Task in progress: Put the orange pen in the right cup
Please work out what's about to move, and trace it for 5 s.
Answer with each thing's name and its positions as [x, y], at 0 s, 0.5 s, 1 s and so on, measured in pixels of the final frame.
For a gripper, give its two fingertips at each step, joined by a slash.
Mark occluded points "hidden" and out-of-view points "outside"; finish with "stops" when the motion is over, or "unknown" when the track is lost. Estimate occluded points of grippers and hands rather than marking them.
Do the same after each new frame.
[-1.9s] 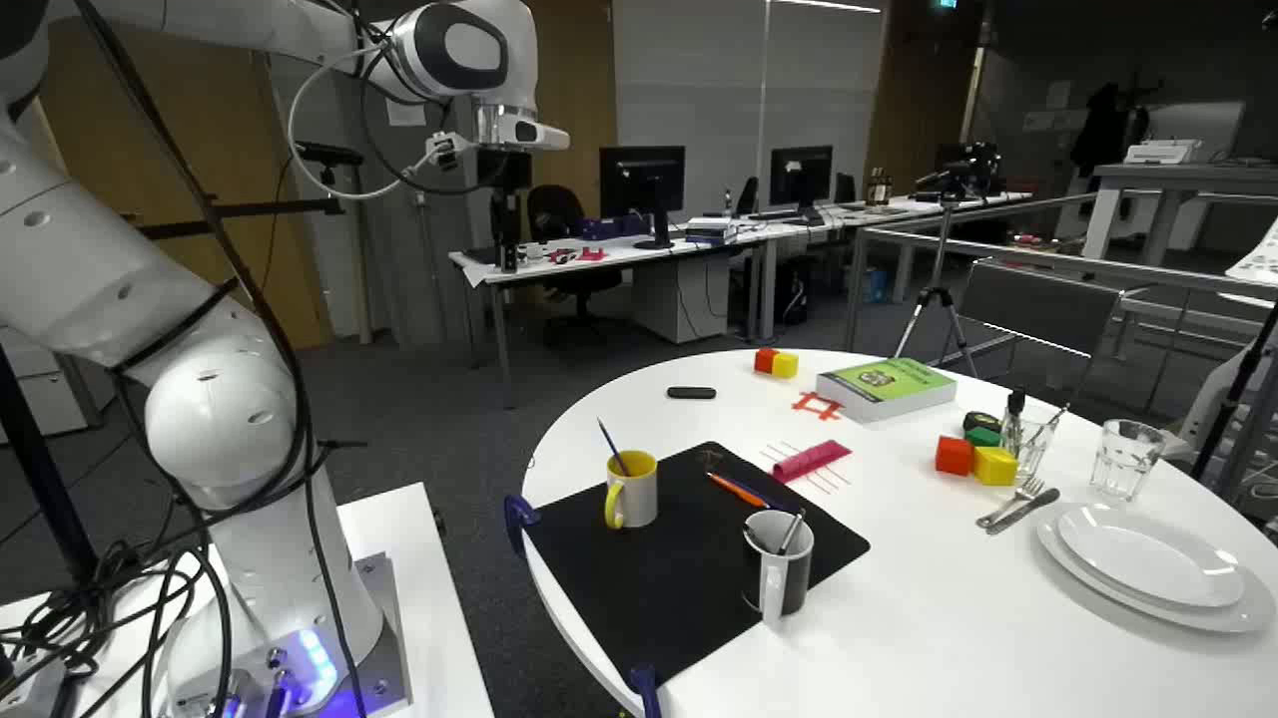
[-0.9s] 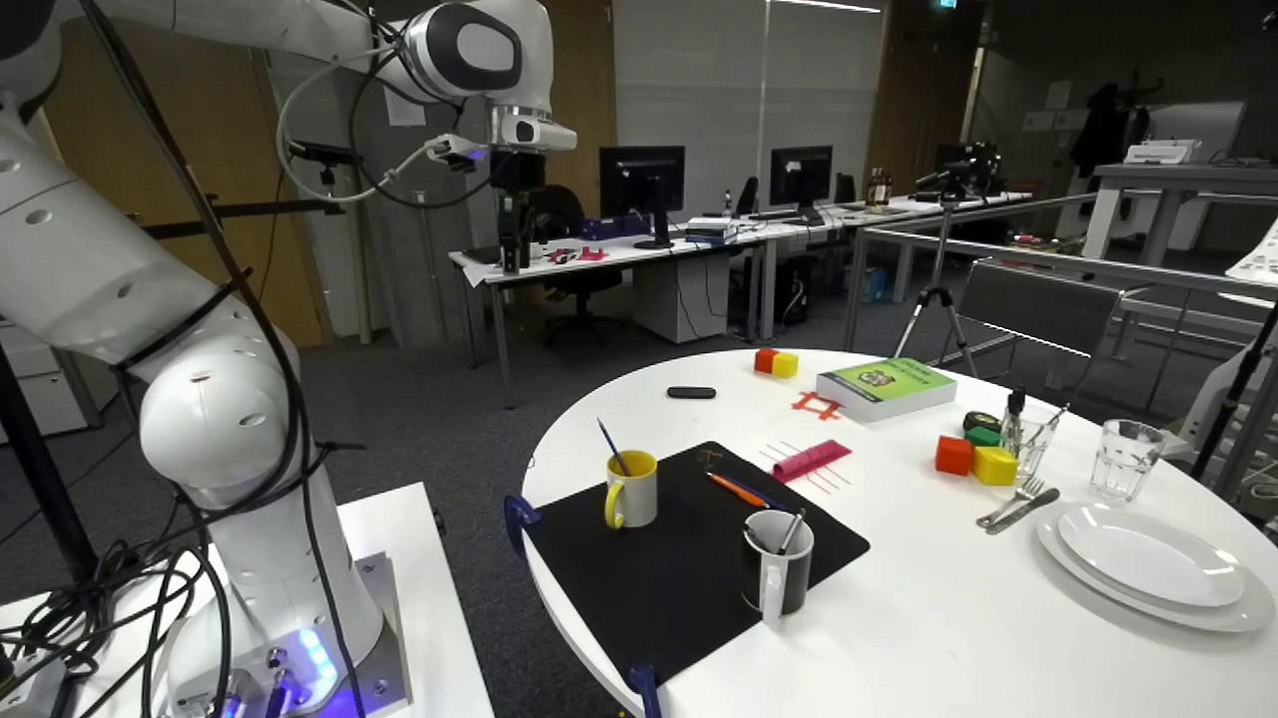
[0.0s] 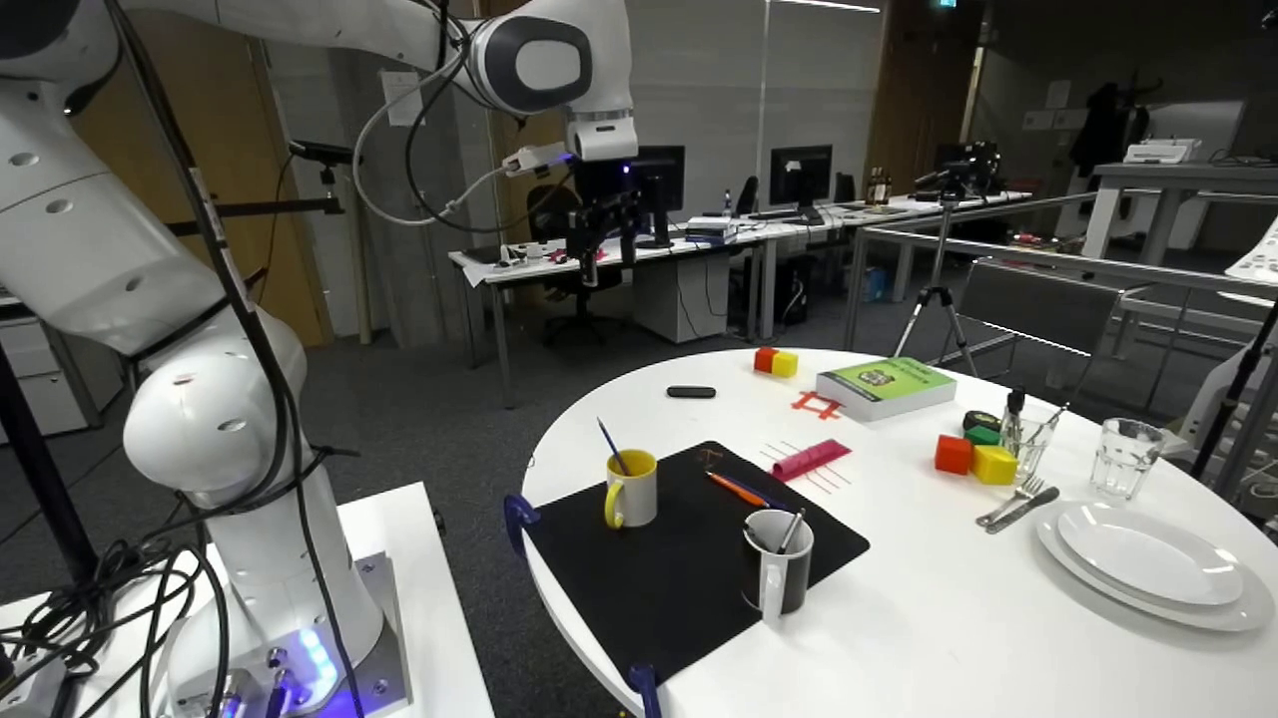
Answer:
gripper: [595, 285]/[630, 264] [649, 309]/[687, 281] [650, 325]/[688, 298] [622, 305]/[653, 277] [638, 327]/[670, 299] [661, 364]/[694, 335] [668, 404]/[702, 376] [673, 412]/[707, 384] [689, 427]/[723, 398] [708, 470]/[744, 442] [724, 490]/[758, 464]

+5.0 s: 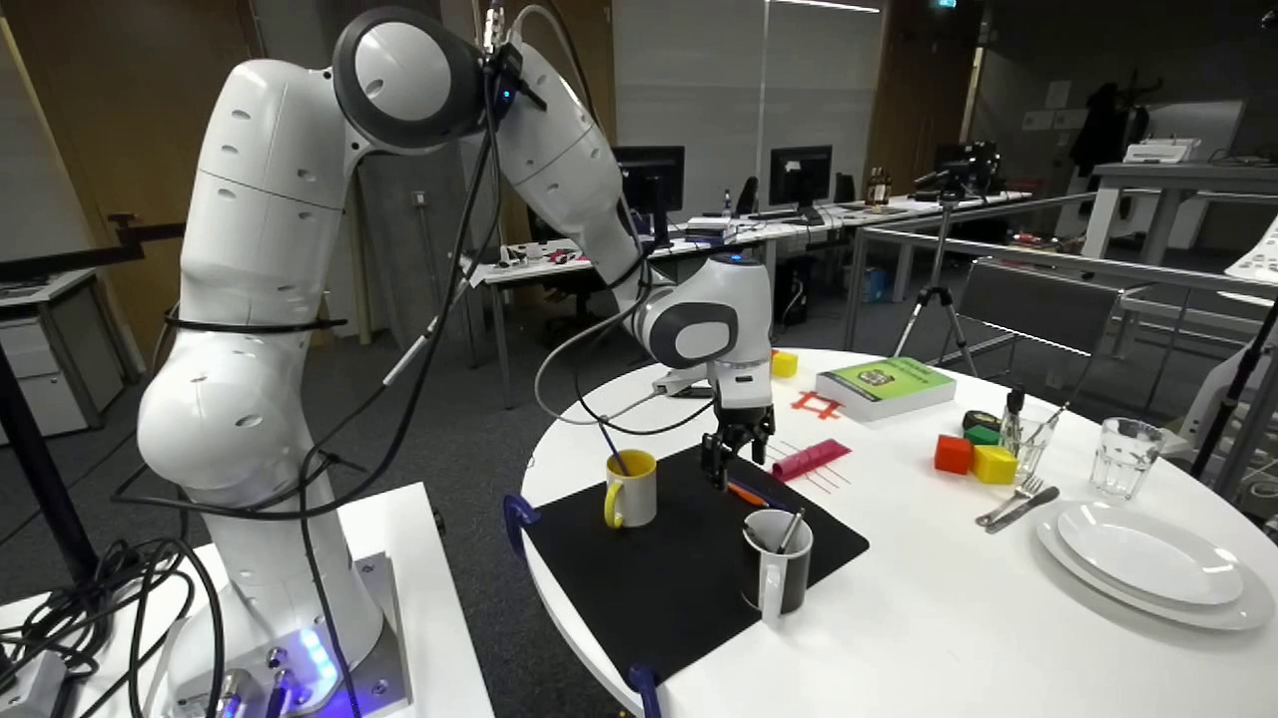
gripper: [724, 490]/[758, 464] [725, 495]/[756, 471] [723, 503]/[753, 482] [721, 509]/[750, 488] stops

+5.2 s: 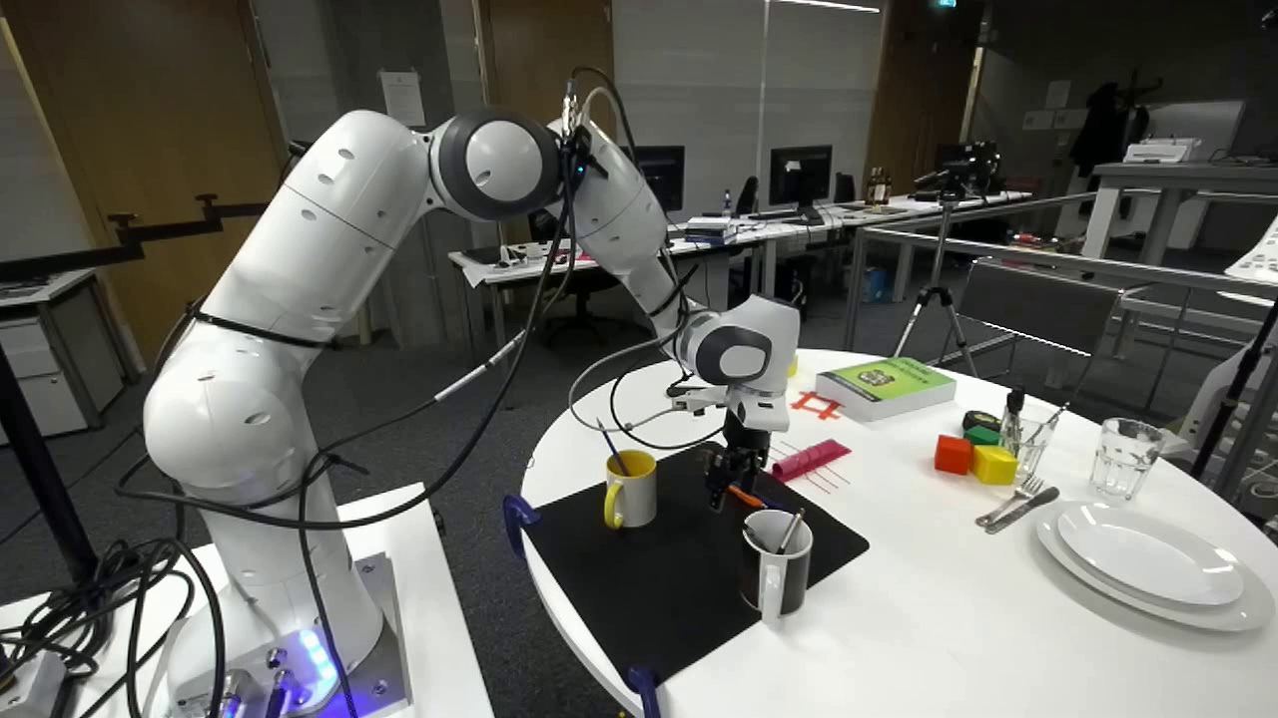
orange pen: [739, 491] [739, 491] [736, 492] [730, 496] [720, 497] [737, 461] [780, 436] [805, 449] [777, 458] [778, 485] [788, 496]
gripper: [718, 510]/[746, 493] [723, 512]/[750, 494] [727, 516]/[754, 497] [736, 518]/[748, 509] [744, 514]/[747, 512] [764, 476]/[767, 474] [817, 433]/[820, 430] [843, 432]/[846, 430] [812, 429]/[815, 429] [816, 454]/[820, 454] [819, 470]/[824, 468]

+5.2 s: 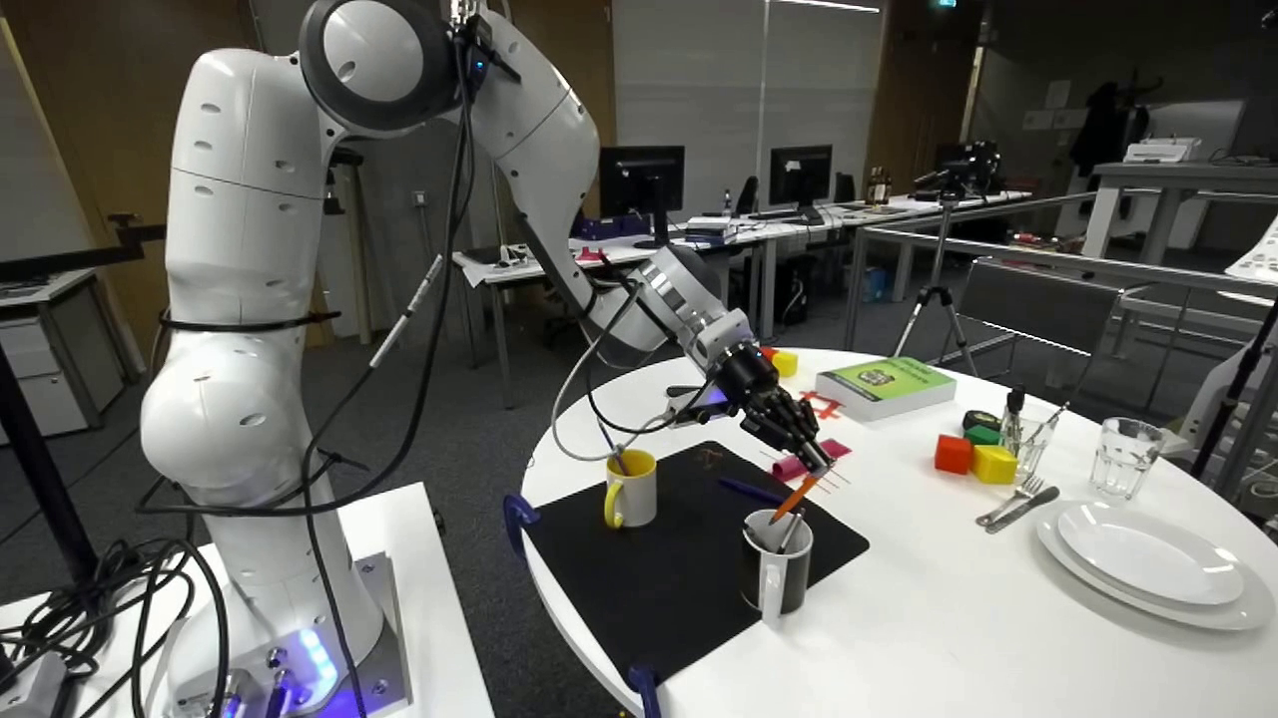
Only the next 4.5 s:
orange pen: [793, 499] [794, 511] [794, 523] [793, 532] stops
gripper: [826, 471]/[830, 469] [838, 477]/[842, 474] [835, 492]/[839, 490] [828, 505]/[832, 503] [817, 501]/[838, 489] [808, 447]/[840, 427] [784, 419]/[812, 395] [753, 416]/[780, 393] [732, 404]/[757, 381] [729, 405]/[754, 382]

